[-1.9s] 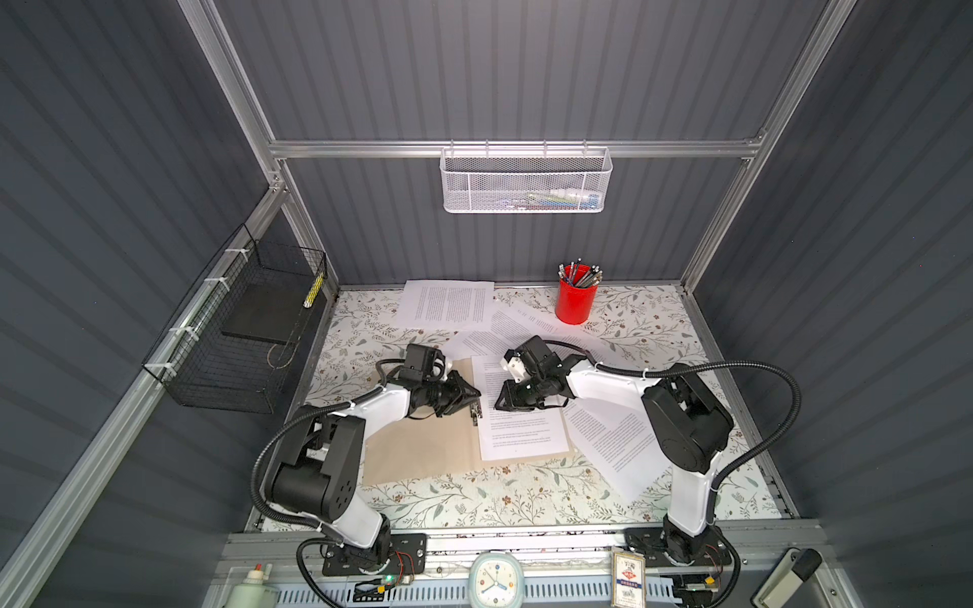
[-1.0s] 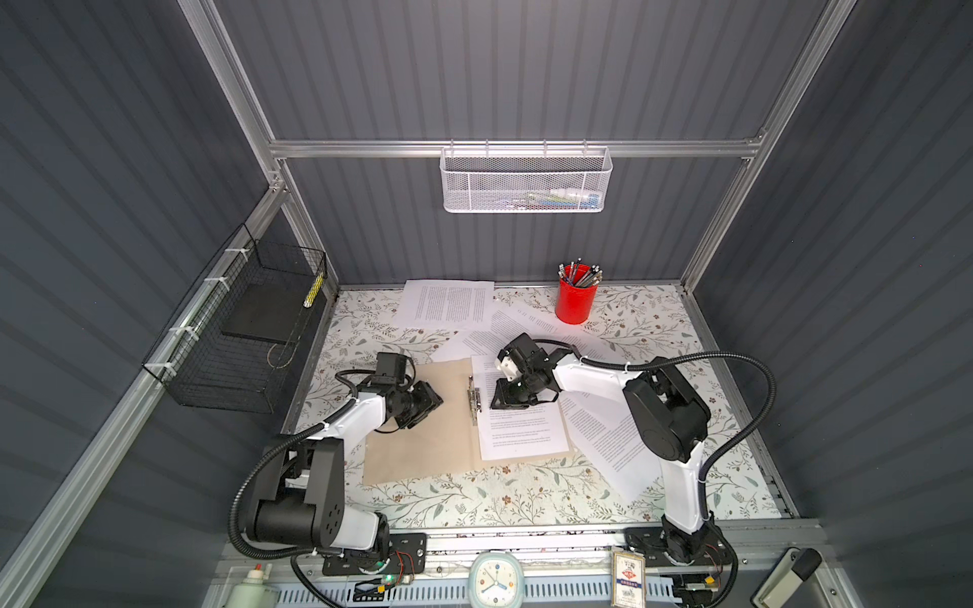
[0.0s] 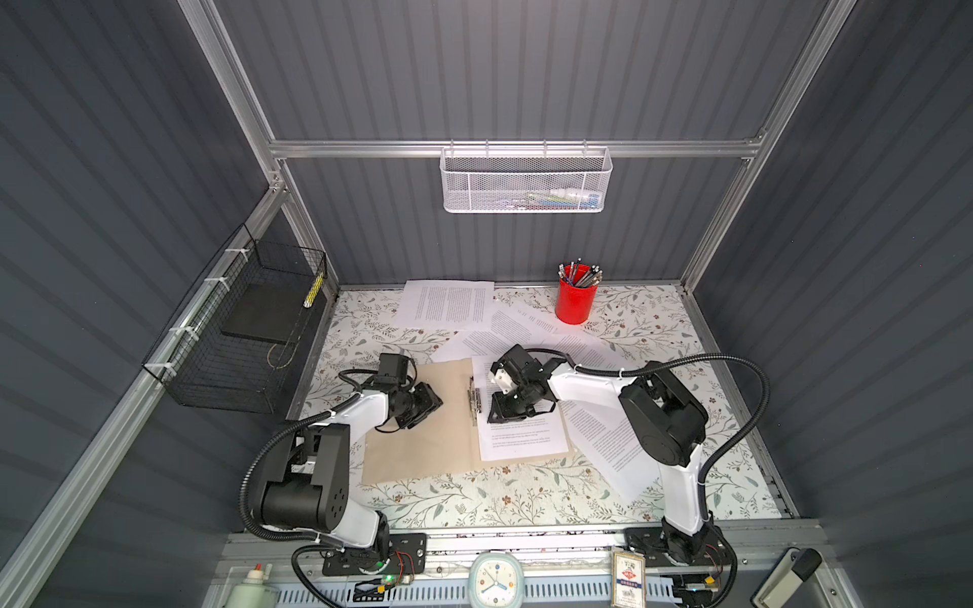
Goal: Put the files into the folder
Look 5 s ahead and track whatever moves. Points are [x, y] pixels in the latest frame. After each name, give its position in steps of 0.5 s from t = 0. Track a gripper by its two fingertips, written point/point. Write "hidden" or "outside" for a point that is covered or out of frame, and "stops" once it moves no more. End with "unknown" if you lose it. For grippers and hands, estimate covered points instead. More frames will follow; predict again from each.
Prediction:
printed paper sheet: [617, 435] [617, 435] [617, 435] [617, 435] [617, 435] [615, 432] [605, 426] [599, 423] stops
robot's left gripper: [425, 414]/[440, 403] [425, 411]/[440, 400] [420, 414]/[436, 401] [494, 380]/[517, 377] [583, 417]/[608, 422] [583, 424]/[608, 429] [566, 403]/[589, 408] stops
robot's right gripper: [488, 422]/[495, 421] [487, 428]/[494, 427] [480, 419]/[493, 417] [579, 359]/[607, 368] [655, 388]/[680, 416] [655, 394]/[677, 424] [648, 402]/[671, 432] [631, 399]/[653, 428] [626, 414]/[651, 444] [620, 419]/[646, 450] [599, 402]/[618, 426]

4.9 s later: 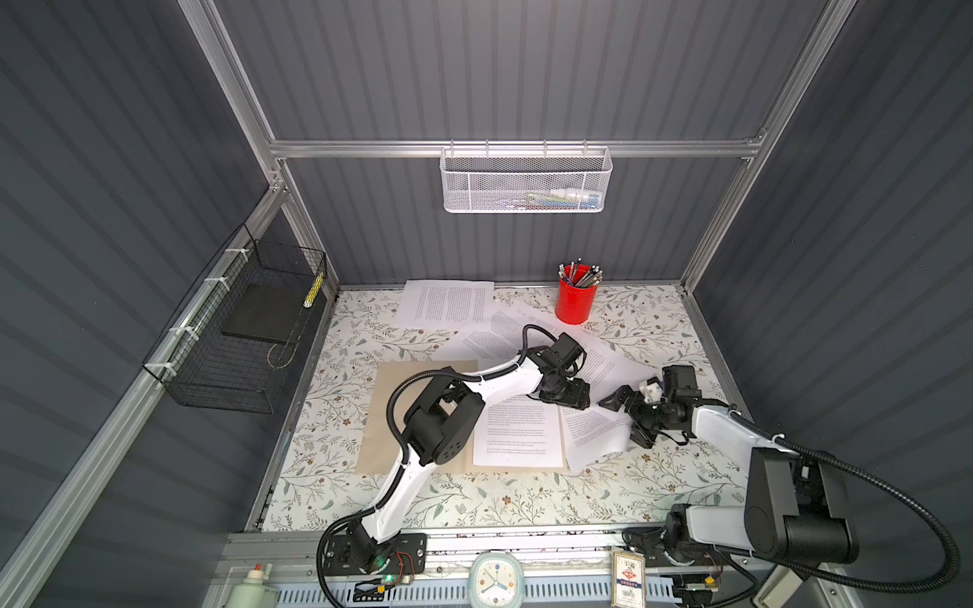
printed paper sheet: [596, 420] [599, 418] [600, 418] [601, 418] [606, 414] [622, 400] [595, 363] [539, 353] [523, 394] [517, 404] [516, 408]
robot's left gripper: [566, 400]/[589, 405] [566, 400]/[588, 405] [566, 400]/[588, 404] [567, 400]/[589, 404] [574, 396]/[598, 398] [557, 337]/[591, 343] [454, 358]/[494, 356] [416, 375]/[457, 369] [413, 395]/[454, 393] [414, 401]/[454, 400] [416, 403]/[456, 403]
robot's right gripper: [601, 404]/[621, 430] [604, 385]/[620, 403] [615, 392]/[628, 406] [624, 407]/[631, 414] [637, 405]/[637, 405] [653, 387]/[653, 387] [585, 329]/[585, 329] [569, 340]/[569, 340] [556, 401]/[556, 401] [553, 410]/[553, 410] [550, 418]/[550, 418]

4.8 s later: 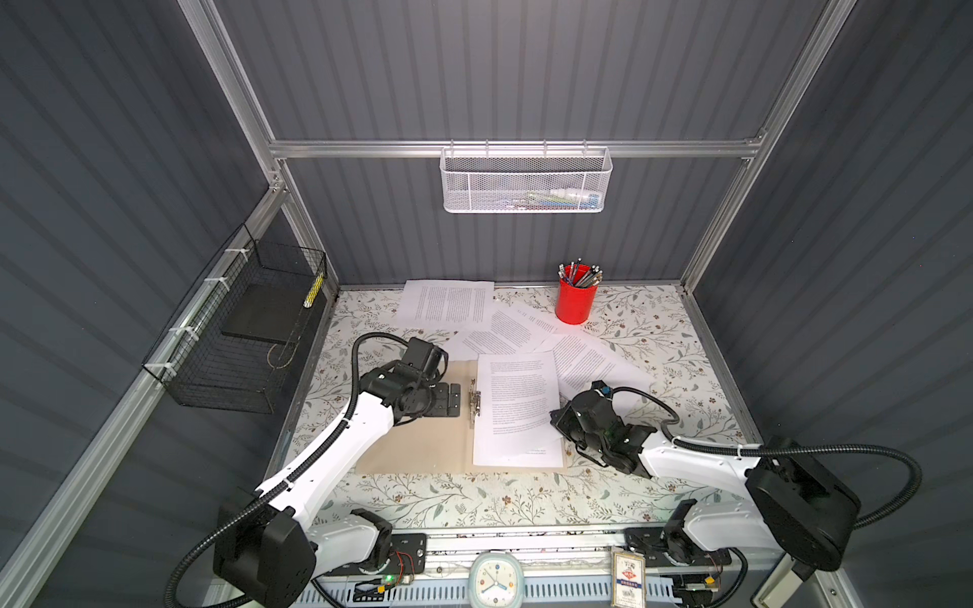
robot's left gripper: [415, 402]/[455, 402] [417, 402]/[456, 402] [417, 402]/[457, 402] [417, 402]/[457, 403] [417, 402]/[456, 402] [417, 402]/[456, 402] [417, 402]/[456, 402] [440, 396]/[477, 395] [537, 382]/[571, 386] [598, 387]/[631, 393] [600, 401]/[633, 406]
robot's right gripper: [552, 413]/[552, 413] [548, 421]/[548, 421] [547, 425]/[547, 425] [548, 427]/[548, 427] [549, 429]/[549, 429] [541, 425]/[551, 433] [535, 419]/[563, 436] [588, 371]/[618, 387] [634, 361]/[661, 382] [642, 351]/[665, 374] [647, 351]/[670, 375]

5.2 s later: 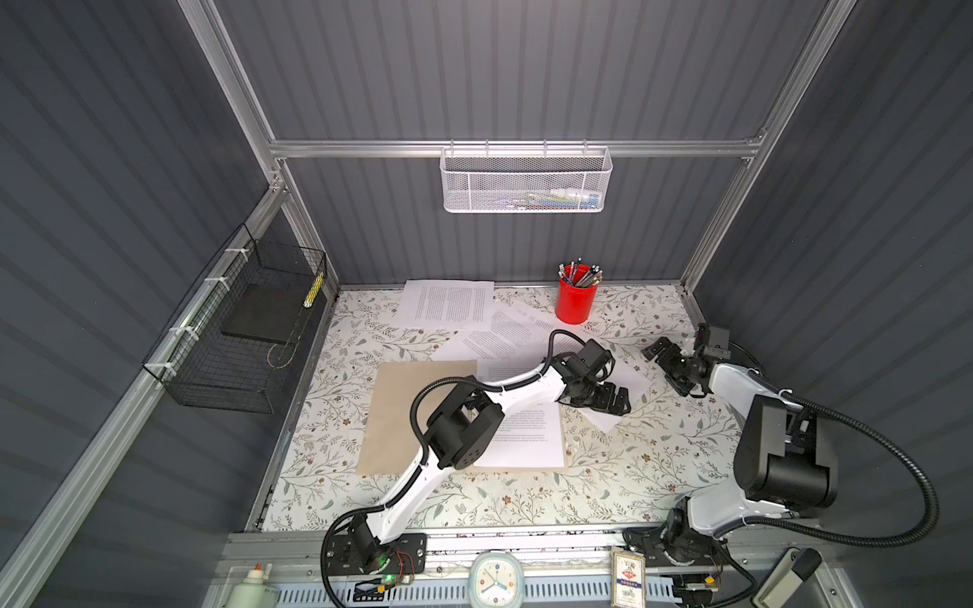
printed paper sheet: [590, 378] [579, 382] [578, 382] [578, 381] [575, 376] [577, 377] [576, 378] [589, 371] [600, 366] [602, 366] [560, 357]
robot's left gripper: [596, 404]/[629, 409] [568, 407]/[600, 415] [564, 406]/[596, 415] [564, 406]/[595, 415] [563, 406]/[595, 414] [563, 406]/[594, 414] [561, 406]/[592, 414] [564, 402]/[595, 409] [559, 352]/[589, 370] [467, 372]/[507, 381] [457, 376]/[496, 383]
robot's right gripper: [644, 352]/[667, 376] [629, 365]/[649, 388] [619, 383]/[641, 407] [605, 379]/[625, 402] [589, 366]/[607, 386] [585, 342]/[599, 353] [593, 357]/[594, 359] [608, 351]/[608, 351] [633, 342]/[633, 342] [611, 345]/[611, 345] [568, 333]/[568, 333]

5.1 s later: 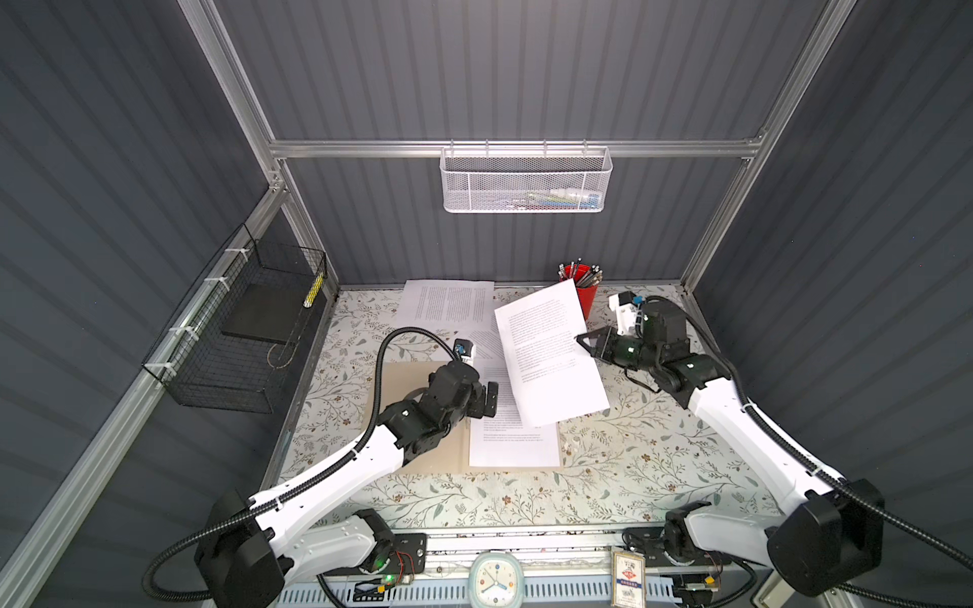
printed paper sheet: [549, 354] [526, 412] [514, 407] stops
robot's left gripper: [455, 377]/[495, 385] [461, 394]/[499, 405] [457, 401]/[495, 412] [457, 401]/[495, 413] [457, 402]/[495, 413] [457, 402]/[495, 413] [453, 407]/[491, 415] [446, 403]/[479, 402] [463, 393]/[483, 392] [467, 384]/[477, 383] [468, 387]/[471, 387]
robot's right gripper: [577, 338]/[577, 338] [554, 394]/[554, 394] [543, 395]/[543, 395] [539, 395]/[539, 395] [539, 401]/[539, 401] [536, 400]/[539, 402] [527, 399]/[547, 409] [533, 392]/[563, 399] stops

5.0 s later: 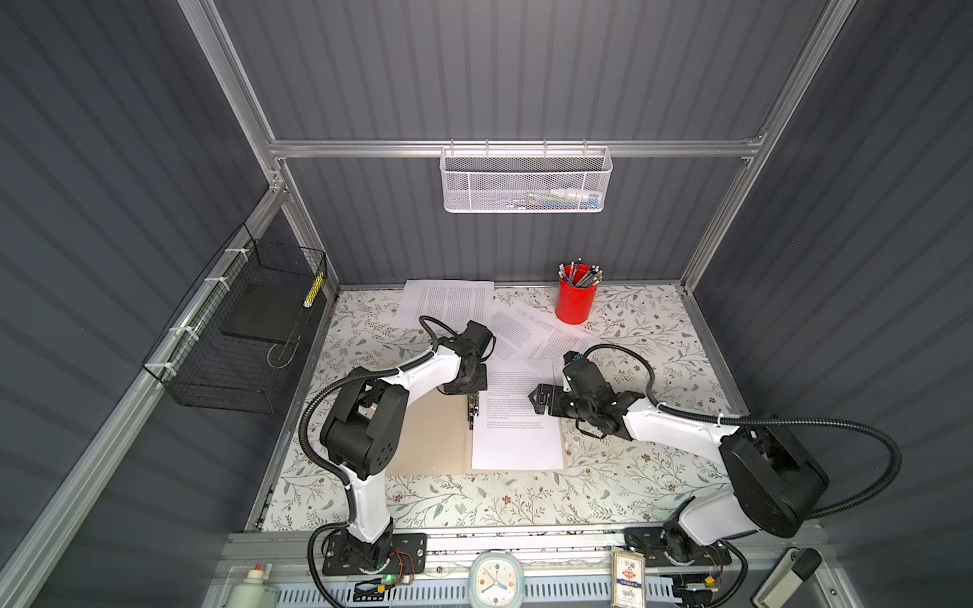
tan folder with metal clip: [464, 416] [471, 421] [483, 430] [495, 439] stops
printed paper sheet: [515, 413] [523, 414] [536, 420] [549, 425] stops
robot's left gripper: [468, 387]/[471, 387] [472, 390]/[475, 390] [483, 405]/[485, 405] [501, 407]/[502, 407] [489, 380]/[511, 381] [461, 352]/[488, 345] [463, 356]/[488, 350] [465, 358]/[490, 352] [477, 356]/[502, 351] stops
robot's right gripper: [531, 397]/[561, 400] [542, 385]/[573, 387] [573, 367]/[602, 378] [577, 365]/[605, 377] [569, 352]/[597, 364] [545, 327]/[570, 335] [537, 329]/[559, 339] [535, 328]/[556, 340] [531, 325]/[551, 339] [528, 331]/[544, 346] [530, 341]/[544, 354]

